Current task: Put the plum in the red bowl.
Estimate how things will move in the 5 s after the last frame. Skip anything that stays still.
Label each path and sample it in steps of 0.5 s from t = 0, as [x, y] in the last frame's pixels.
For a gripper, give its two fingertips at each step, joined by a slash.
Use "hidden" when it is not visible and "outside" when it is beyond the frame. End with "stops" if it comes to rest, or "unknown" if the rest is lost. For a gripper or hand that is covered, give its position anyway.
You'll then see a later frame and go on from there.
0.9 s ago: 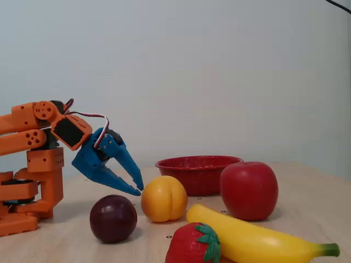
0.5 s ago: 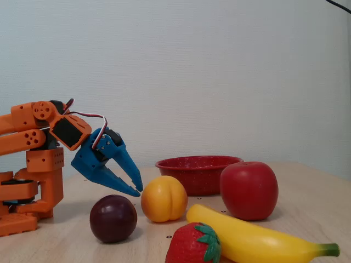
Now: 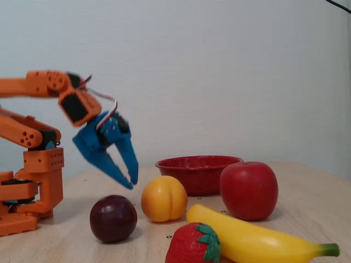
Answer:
dark purple plum: [114, 219] [114, 219] [114, 219] [114, 219] [114, 219] [116, 219] [119, 219] [115, 190] [143, 132] [172, 113] [195, 141]
blue robot gripper: [131, 188]/[135, 184] [92, 184]/[128, 178] [80, 196]/[146, 189] [86, 213]/[156, 206] [89, 228]/[159, 222] [93, 233]/[158, 230] [96, 234]/[153, 232] [92, 203]/[145, 205] [125, 149]/[172, 142] [160, 130]/[195, 116] [178, 147]/[207, 133]

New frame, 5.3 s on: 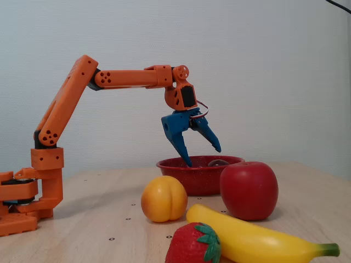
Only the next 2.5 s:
blue robot gripper: [190, 166]/[220, 152] [172, 129]/[194, 116] [151, 106]/[164, 96] [129, 148]/[133, 144] [130, 192]/[132, 186] [136, 196]/[139, 191]

